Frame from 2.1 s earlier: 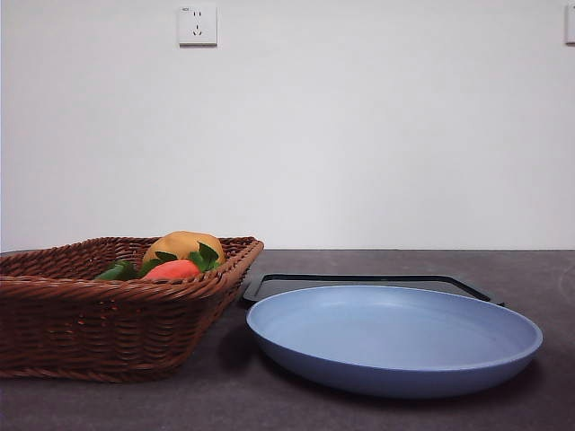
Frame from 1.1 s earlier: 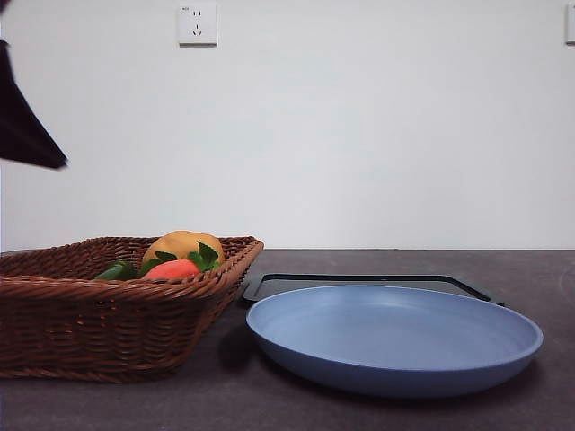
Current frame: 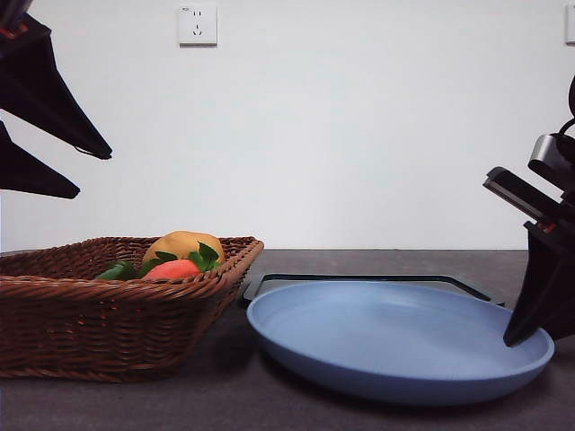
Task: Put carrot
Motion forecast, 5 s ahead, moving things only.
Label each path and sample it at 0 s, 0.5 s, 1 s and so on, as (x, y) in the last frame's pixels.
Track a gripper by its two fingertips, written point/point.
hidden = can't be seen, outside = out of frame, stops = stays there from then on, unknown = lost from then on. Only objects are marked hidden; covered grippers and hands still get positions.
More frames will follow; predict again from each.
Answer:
toy carrot with green leaves: (151, 282) (151, 282) (151, 282) (156, 284) (190, 162) (354, 122) (389, 259) (404, 253) (393, 232) (389, 263) (389, 268)
blue plate: (400, 342) (414, 310) (414, 287) (414, 286) (414, 286) (414, 286) (414, 290) (409, 273) (388, 248) (383, 275) (384, 280)
left gripper: (110, 155)/(78, 192) (159, 168)/(113, 192) (182, 281)/(141, 287) (171, 296)/(149, 293) (221, 163)/(191, 154) (386, 116)/(347, 117) (420, 256)/(379, 249) (409, 192)/(360, 204) (333, 23)/(296, 46) (292, 0)/(267, 10) outside
right gripper: (508, 342)/(521, 352) (526, 312)/(540, 323) (526, 290)/(540, 301) (526, 289)/(540, 300) (526, 289)/(540, 300) (526, 289)/(540, 300) (527, 291)/(540, 302) (519, 275)/(532, 285) (480, 244)/(491, 252) (454, 265)/(474, 274) (472, 235)/(492, 245)

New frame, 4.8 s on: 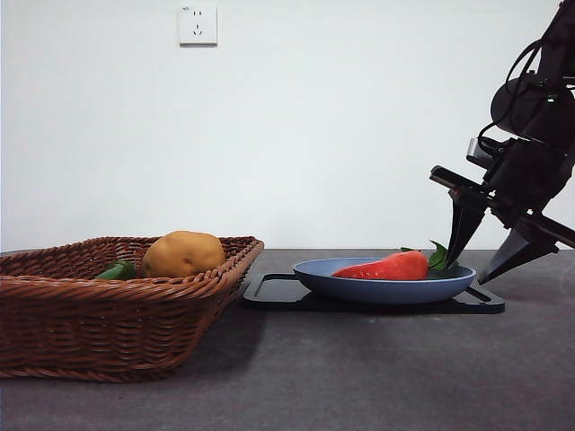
left gripper: outside outside outside (32, 84)/(29, 90) (22, 64)/(18, 71) outside outside outside outside outside outside
right gripper: (447, 267)/(481, 282) (501, 198)/(505, 200) (506, 162)/(510, 167) (513, 145)/(517, 152) (518, 152)/(523, 160) (518, 152)/(523, 160) (518, 152)/(523, 160) (518, 152)/(523, 160) outside outside outside

